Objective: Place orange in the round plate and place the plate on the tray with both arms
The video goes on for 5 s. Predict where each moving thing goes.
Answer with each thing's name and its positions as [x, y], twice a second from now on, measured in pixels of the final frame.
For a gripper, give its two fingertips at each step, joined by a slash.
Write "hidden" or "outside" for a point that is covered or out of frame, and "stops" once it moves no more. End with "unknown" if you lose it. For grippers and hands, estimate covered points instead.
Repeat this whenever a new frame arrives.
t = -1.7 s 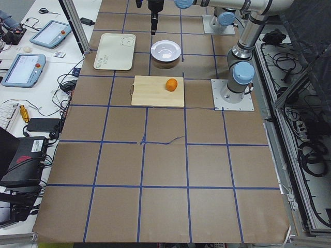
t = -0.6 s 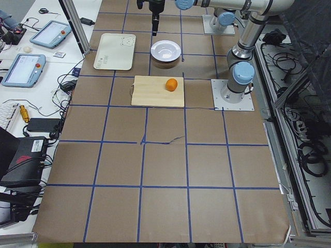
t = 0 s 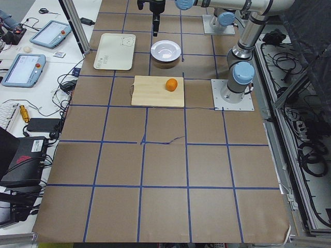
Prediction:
orange: [172, 85] [172, 85] [172, 85] [172, 85] [171, 82] [167, 74] [166, 60] [165, 48] stops
robot's left gripper: [156, 37]/[156, 26] [157, 38]/[157, 28] [163, 52]/[163, 42] [171, 79]/[171, 70] [173, 88]/[174, 79] [170, 85]/[171, 77] [168, 62]/[166, 54] [170, 54]/[167, 46] [165, 51]/[163, 41] [166, 39]/[164, 29] [167, 31]/[166, 22]

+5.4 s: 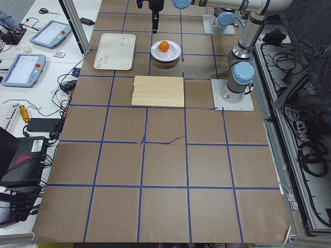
orange: [164, 47] [164, 47] [164, 47] [164, 47] [164, 47] [164, 47] [164, 47] [164, 48] [162, 50] [160, 53] [160, 55]
robot's right gripper: [163, 3]/outside [155, 16]/[157, 13] [153, 30]/[155, 29] [153, 38]/[155, 38] [155, 42]/[157, 42] [157, 45]/[158, 45] [158, 47]/[159, 47] [159, 48]/[160, 48] [159, 48]/[159, 48] [155, 46]/[155, 46] [153, 44]/[153, 44]

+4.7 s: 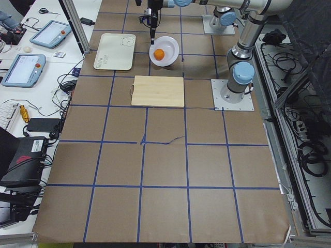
orange: [159, 54] [161, 56] [161, 56] [158, 51] [153, 44] [143, 38] [134, 38] [125, 39] [119, 41] [119, 44] [118, 47]
white round plate: [164, 51] [163, 51] [162, 50] [159, 45] [155, 40] [146, 34] [137, 35] [129, 36] [122, 38] [122, 41] [121, 43]
robot's right gripper: [154, 45]/[154, 45] [153, 43]/[153, 43] [152, 41]/[152, 41] [150, 36]/[150, 36] [147, 30]/[147, 30] [138, 25]/[138, 26] [126, 23]/[126, 24] [118, 26]/[119, 26] [114, 29]/[114, 29] [114, 32]/[114, 33] [114, 35]/[114, 35]

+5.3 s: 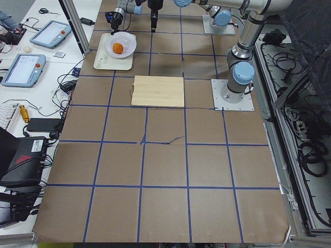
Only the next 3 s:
robot's right gripper: [114, 36]/[114, 36] [114, 36]/[115, 37] [112, 27]/[115, 32] [115, 14]/[120, 16] [131, 4]/[135, 1] outside outside

